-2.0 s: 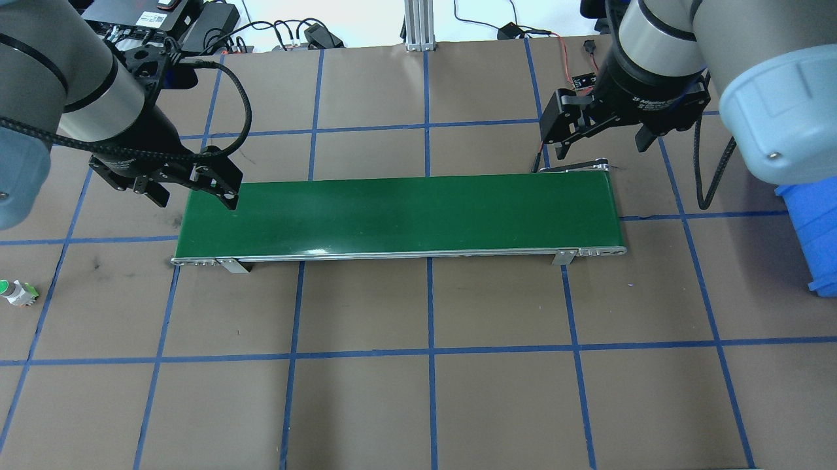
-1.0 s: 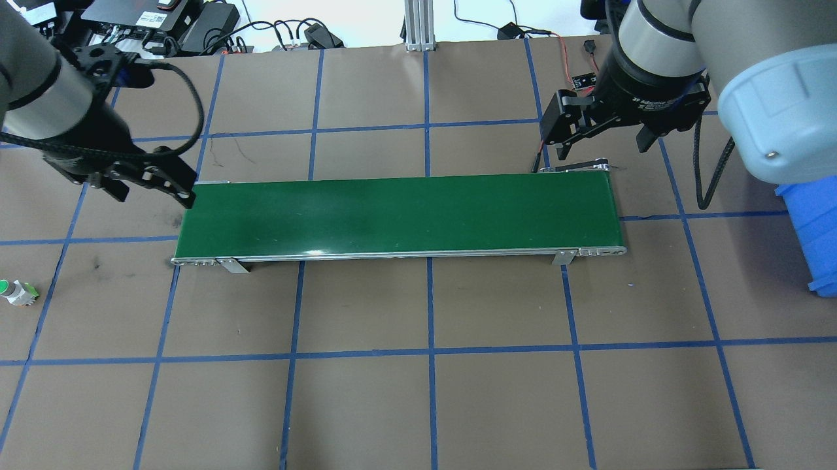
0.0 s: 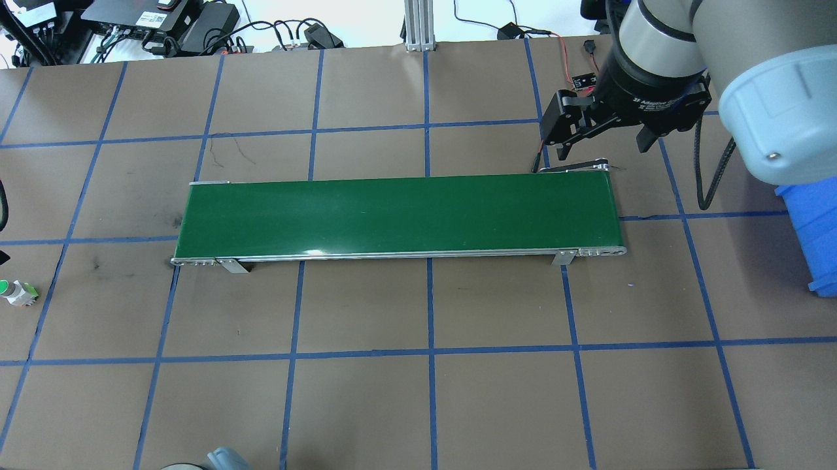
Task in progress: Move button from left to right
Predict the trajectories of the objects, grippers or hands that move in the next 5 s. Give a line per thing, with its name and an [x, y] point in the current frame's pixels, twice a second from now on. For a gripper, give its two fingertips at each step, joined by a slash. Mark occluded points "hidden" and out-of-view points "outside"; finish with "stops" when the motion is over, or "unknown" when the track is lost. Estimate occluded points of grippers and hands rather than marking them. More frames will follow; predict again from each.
green push button with white body: [17, 292] [17, 292] [17, 292] [17, 292] [17, 292] [17, 292] [13, 291] [5, 281] [18, 260] [115, 210] [189, 205]
robot's left gripper: outside/[6, 253] outside outside outside/[5, 294] outside/[14, 297] [15, 284]/[19, 293] [18, 289]/[18, 289] [3, 283]/[3, 283] [15, 252]/[15, 252] [108, 211]/[108, 211] [192, 203]/[192, 203]

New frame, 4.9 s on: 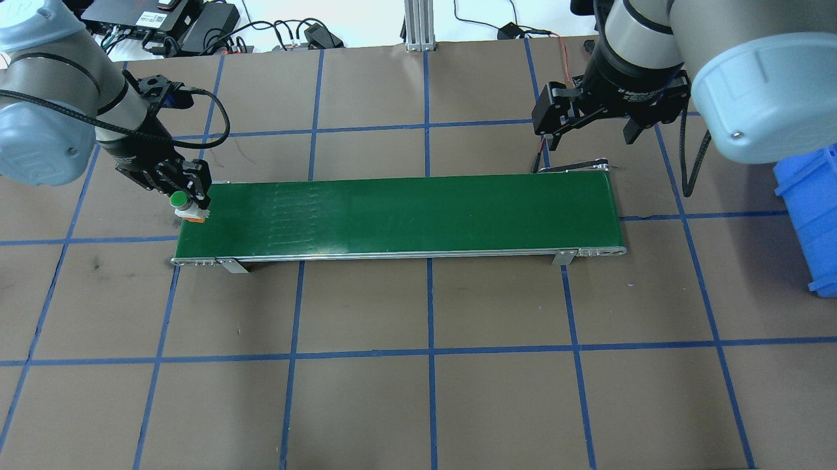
green push button with white body: [188, 206] [197, 196] [198, 184] [202, 187] [205, 191] [211, 194] [233, 194] [271, 192] [301, 191] [319, 191] [356, 189]
robot's left gripper: [187, 203]/[187, 203] [203, 196]/[203, 196] [203, 181]/[203, 181] [208, 186]/[208, 186] [205, 188]/[214, 189] [187, 185]/[231, 190] [174, 181]/[222, 184] [150, 178]/[209, 179] [139, 182]/[202, 183] [156, 184]/[219, 188] [173, 179]/[237, 187]
robot's right gripper: [555, 144]/[629, 139] [544, 137]/[612, 133] [544, 138]/[606, 135] [538, 155]/[595, 153] [538, 158]/[593, 156] [538, 159]/[594, 157] [538, 158]/[594, 156] [535, 152]/[590, 152] [524, 153]/[574, 159] [528, 158]/[576, 169] [529, 156]/[577, 170]

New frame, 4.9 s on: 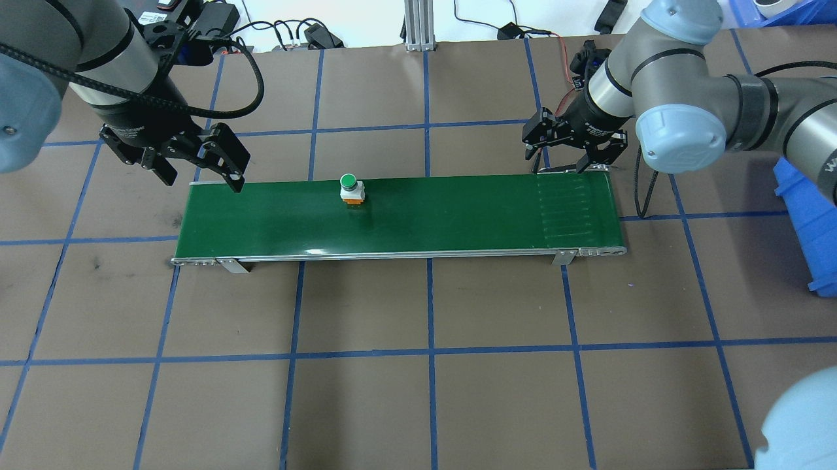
green push button with white body: [352, 189] [384, 188] [404, 188] [430, 187] [469, 186] [499, 185] [529, 183] [561, 181] [637, 161] [733, 142] hidden
robot's left gripper: [173, 180]/[237, 187] [170, 176]/[234, 184] [173, 163]/[237, 172] [177, 163]/[240, 171] [175, 157]/[238, 166] stops
robot's right gripper: [529, 156]/[577, 170] [529, 156]/[577, 170] [528, 155]/[576, 170] [512, 159]/[560, 173] [498, 157]/[544, 171] [490, 158]/[536, 173] [503, 179]/[535, 186] [548, 191]/[548, 191] [601, 172]/[601, 172] [746, 147]/[746, 147] outside

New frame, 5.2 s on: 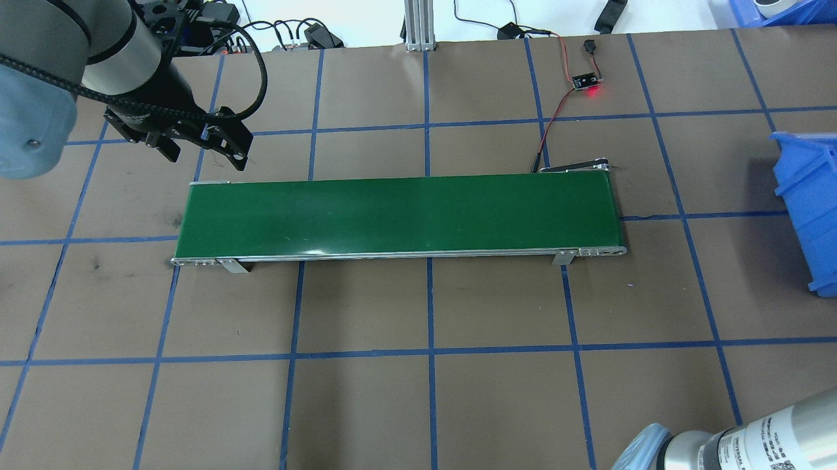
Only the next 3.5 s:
robot's right gripper: outside outside outside outside outside outside [707, 120]/[779, 109] [566, 139]/[639, 135]

